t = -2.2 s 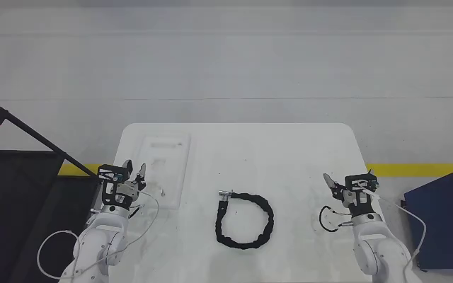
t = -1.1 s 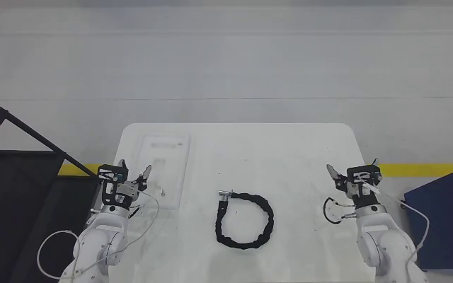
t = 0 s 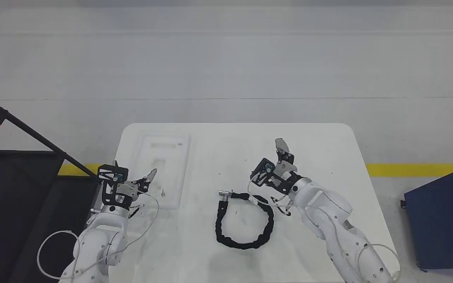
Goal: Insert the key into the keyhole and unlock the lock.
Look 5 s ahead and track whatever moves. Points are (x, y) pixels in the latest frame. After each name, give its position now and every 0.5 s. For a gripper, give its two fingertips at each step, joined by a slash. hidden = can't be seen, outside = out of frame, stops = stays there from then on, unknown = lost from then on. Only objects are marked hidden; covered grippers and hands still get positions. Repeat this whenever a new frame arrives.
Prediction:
robot's left gripper: (114, 163)/(158, 171) (114, 163)/(158, 171) (116, 162)/(160, 171) (133, 171)/(170, 194) (140, 180)/(175, 201) (140, 184)/(174, 200) (144, 187)/(177, 198) (148, 192)/(180, 198) (154, 192)/(175, 197) (149, 193)/(173, 195) (150, 194)/(173, 197)
robot's right gripper: (252, 175)/(278, 141) (268, 180)/(299, 149) (285, 186)/(320, 159) stops

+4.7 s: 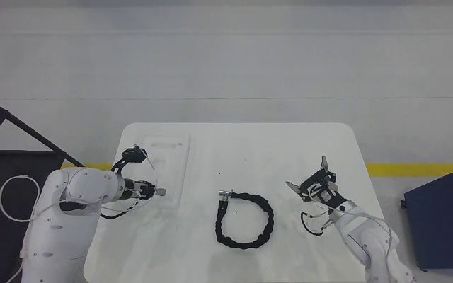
small silver key: hidden hidden hidden hidden hidden (161, 190) (161, 175) (171, 184) (182, 197) stops
robot's left gripper: (144, 191)/(167, 193) (154, 193)/(173, 196) (156, 193)/(172, 196) (158, 193)/(172, 195) (161, 193)/(170, 194) (163, 192)/(163, 192) (155, 173)/(156, 173) (163, 181)/(163, 181) (177, 197)/(177, 198) stops
robot's right gripper: (285, 186)/(320, 159) (285, 186)/(320, 159) (285, 186)/(320, 159) (285, 186)/(320, 159) (285, 186)/(320, 159) (285, 186)/(320, 159) (285, 186)/(320, 159) (285, 186)/(320, 159) (285, 186)/(320, 159) (278, 175)/(304, 139) (240, 199)/(242, 160)

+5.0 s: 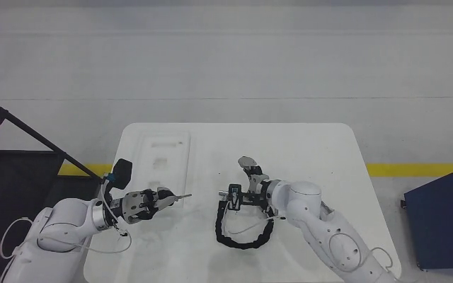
black chain lock with silver cylinder: (244, 219) (244, 219) (244, 219) (244, 219) (244, 219) (243, 217) (240, 208) (238, 204) (239, 202) (245, 202) (250, 201)
robot's right gripper: (240, 199)/(242, 160) (242, 207)/(249, 167) (234, 220)/(233, 181) (233, 209)/(235, 189) (235, 205)/(236, 191) (234, 195)/(234, 194) (231, 179)/(231, 177) (236, 190)/(236, 188) (245, 186)/(245, 184) (245, 183)/(245, 181) (259, 187)/(259, 185)

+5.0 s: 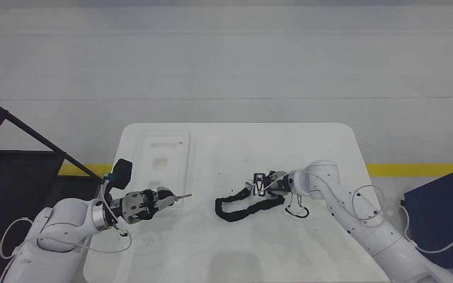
black chain lock with silver cylinder: (250, 201) (250, 202) (250, 202) (250, 202) (254, 188) (257, 178) (263, 170) (259, 176) (247, 192) (236, 208) (238, 212)
robot's right gripper: (259, 187)/(259, 185) (263, 206)/(262, 174) (261, 198)/(261, 183) (262, 197)/(262, 186) (259, 169)/(259, 169) (254, 162)/(254, 161) (267, 153)/(267, 153) (242, 168)/(242, 167) (237, 195)/(237, 194) (238, 205)/(238, 205) (241, 212)/(242, 212)

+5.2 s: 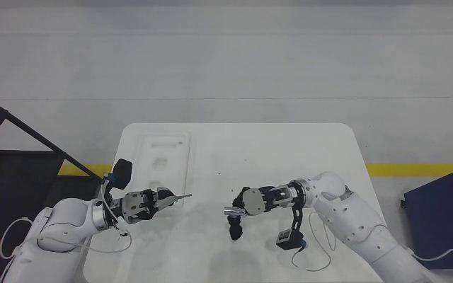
small silver key: (182, 197) (182, 197) (182, 197) (182, 197) (186, 199) (190, 203) (195, 208) (200, 214) (206, 217) (208, 220) (207, 211)
robot's left gripper: (177, 197)/(177, 198) (177, 197)/(177, 198) (177, 197)/(177, 198) (177, 197)/(177, 198) (177, 197)/(177, 198) (186, 203)/(186, 203) (189, 216)/(189, 216) (194, 213)/(194, 213) (200, 216)/(199, 216) (201, 218)/(201, 219) (201, 211)/(200, 211)
robot's right gripper: (241, 207)/(241, 207) (240, 203)/(240, 203) (240, 203)/(240, 203) (236, 219)/(236, 219) (237, 216)/(237, 215) (237, 215)/(237, 215) (237, 215)/(237, 215) (240, 209)/(240, 209) stops

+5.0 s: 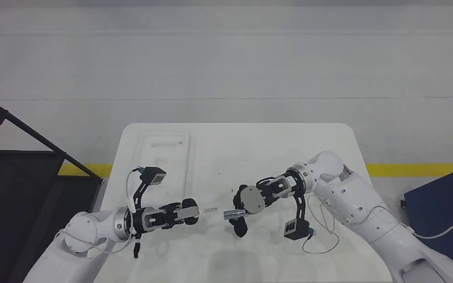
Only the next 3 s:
small silver key: (207, 211) (212, 217) stops
robot's left gripper: (201, 211)/(200, 211) (205, 217)/(205, 217) (205, 218)/(205, 218) (206, 217)/(206, 217) (206, 218)/(206, 218) (205, 221)/(205, 221) (203, 218)/(203, 218)

